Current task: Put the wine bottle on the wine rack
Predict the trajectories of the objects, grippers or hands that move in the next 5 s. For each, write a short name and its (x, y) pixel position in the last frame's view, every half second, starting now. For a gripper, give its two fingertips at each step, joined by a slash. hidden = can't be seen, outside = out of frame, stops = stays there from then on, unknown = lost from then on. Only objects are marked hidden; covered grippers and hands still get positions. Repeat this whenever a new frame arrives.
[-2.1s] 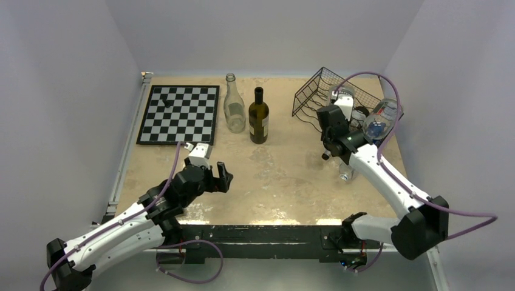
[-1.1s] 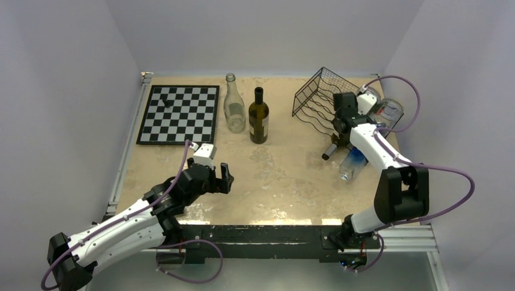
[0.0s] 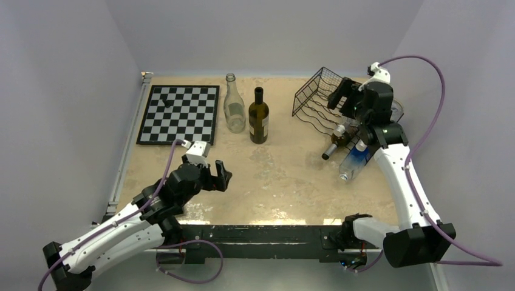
dark wine bottle with white label: (258, 119) (258, 119) (258, 119) (262, 127) (262, 140) (255, 161) (256, 170) (259, 177) (256, 179) (258, 172) (262, 160)
robot's left gripper: (209, 168)/(230, 173) (205, 167)/(227, 172) (201, 169)/(223, 175) (200, 172)/(221, 178) (209, 174)/(228, 182) (225, 182)/(242, 190) (226, 188)/(242, 194) (230, 195)/(245, 198) (225, 191)/(241, 194) (221, 169)/(241, 170) (217, 168)/(237, 169)
robot's right gripper: (330, 97)/(351, 103) (274, 110)/(293, 101) (252, 102)/(269, 94) (253, 99)/(260, 96) (265, 112)/(272, 111) (262, 138)/(268, 139) (270, 148)/(276, 149) (278, 157)/(283, 157) (278, 173)/(282, 172) (280, 195)/(285, 193) (281, 192)/(286, 190)

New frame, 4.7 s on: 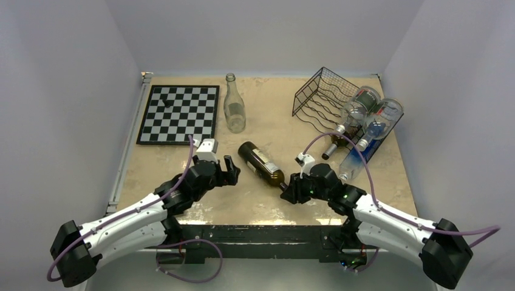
dark wine bottle with white label: (262, 166) (262, 155) (258, 154) (256, 152) (260, 147) (271, 146) (284, 141) (297, 136) (308, 132) (318, 131) (322, 125)
robot's left gripper: (218, 168)/(238, 169) (215, 168)/(235, 170) (210, 167)/(231, 170) (206, 168)/(227, 171) (205, 169)/(226, 172) (204, 169)/(225, 172) (202, 169)/(223, 172) (200, 169)/(221, 172) (199, 169)/(220, 172) (198, 168)/(218, 171) (194, 168)/(213, 172)
robot's right gripper: (282, 196)/(287, 194) (277, 190)/(283, 188) (273, 191)/(281, 187) (268, 184)/(277, 180) (267, 179)/(274, 177) (280, 179)/(287, 177) (289, 168)/(296, 166) (294, 162)/(301, 163) (299, 159)/(306, 161) (308, 155)/(315, 157) (312, 145)/(319, 146)

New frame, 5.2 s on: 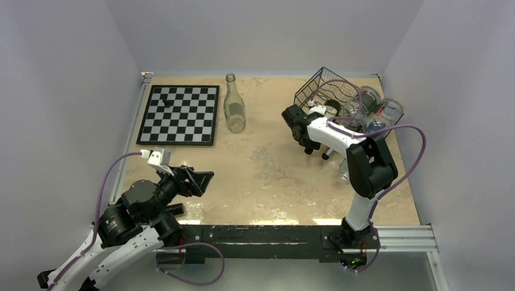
robot's left gripper: (194, 168)/(212, 172) (192, 166)/(211, 170) (190, 165)/(209, 169) (187, 165)/(206, 170) (183, 166)/(202, 170) (180, 166)/(199, 170) (180, 166)/(199, 170) (181, 165)/(200, 169) stops
robot's right gripper: (314, 143)/(320, 145) (314, 139)/(322, 141) (306, 136)/(321, 139) (297, 139)/(314, 143) (299, 146)/(306, 148) (303, 140)/(309, 143) (303, 135)/(316, 141) (286, 126)/(309, 128) (240, 104)/(261, 96) (221, 89)/(240, 81) (226, 90)/(235, 85)

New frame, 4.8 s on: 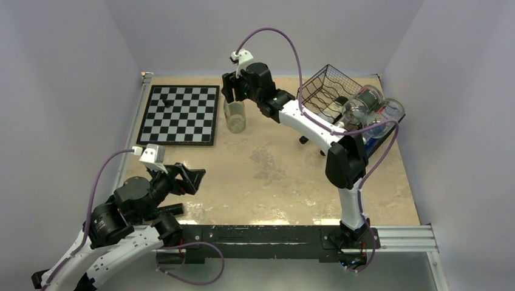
clear empty wine bottle: (234, 107) (238, 110) (269, 139) (272, 158) (273, 158) (273, 158) (267, 157) (261, 156) (254, 153) (248, 151) (241, 152)
robot's left gripper: (183, 166)/(204, 169) (185, 165)/(206, 169) (197, 163)/(218, 169) (220, 160)/(239, 170) (252, 143)/(267, 160) (279, 132)/(288, 145) (281, 134)/(286, 141) (271, 133)/(277, 140) (264, 133)/(270, 141) (249, 128)/(256, 136) (239, 127)/(246, 135)
robot's right gripper: (223, 91)/(237, 84) (235, 92)/(242, 89) (266, 120)/(273, 117) (266, 142)/(279, 133) (284, 134)/(305, 123) (296, 161)/(315, 152) (284, 176)/(303, 162) (264, 174)/(280, 157) (244, 170)/(260, 151) (234, 162)/(251, 142) (227, 163)/(244, 141)

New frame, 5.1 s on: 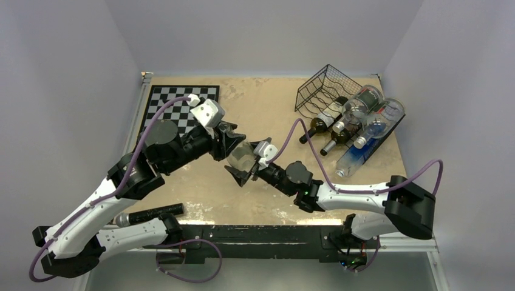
clear empty wine bottle: (239, 153) (242, 145) (245, 136) (248, 128) (251, 128) (245, 138) (238, 148) (238, 150) (239, 153) (241, 154) (243, 155)
robot's left gripper: (238, 126)/(245, 134) (237, 123)/(245, 131) (221, 124)/(230, 135) (201, 114)/(223, 136) (160, 128)/(179, 158) (193, 119)/(214, 142) (206, 145)/(222, 166) (214, 159)/(222, 174) (213, 162)/(222, 179) (216, 167)/(222, 180) (217, 167)/(223, 179)
robot's right gripper: (226, 165)/(242, 142) (227, 165)/(242, 144) (227, 157)/(242, 135) (250, 131)/(269, 111) (264, 120)/(281, 103) (255, 130)/(263, 115) (252, 136)/(256, 121) (251, 140)/(253, 125) (254, 144)/(255, 128) (255, 146)/(256, 130) (257, 148)/(257, 131)

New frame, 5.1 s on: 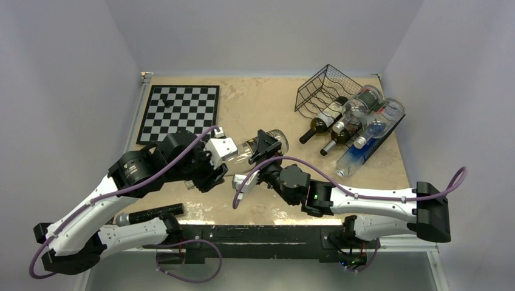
clear empty wine bottle: (243, 155) (242, 154) (240, 154) (237, 156) (235, 156) (239, 150) (256, 138) (275, 135) (286, 131) (297, 120) (303, 114)
robot's left gripper: (216, 166)/(223, 179) (212, 163)/(219, 175) (211, 162)/(218, 174) (211, 163)/(218, 175) (209, 162)/(217, 174) (209, 155)/(218, 165) (228, 151)/(237, 159) (251, 145)/(259, 152) (265, 136)/(273, 143) (274, 129)/(282, 135) (287, 121)/(296, 127)
robot's right gripper: (257, 148)/(257, 131) (254, 149)/(257, 130) (253, 150)/(259, 131) (250, 158)/(256, 137) (245, 171)/(250, 148) (260, 169)/(275, 144) (283, 152)/(308, 136) (296, 151)/(321, 141) (312, 153)/(337, 146) (316, 157)/(341, 151) (317, 160)/(342, 154)

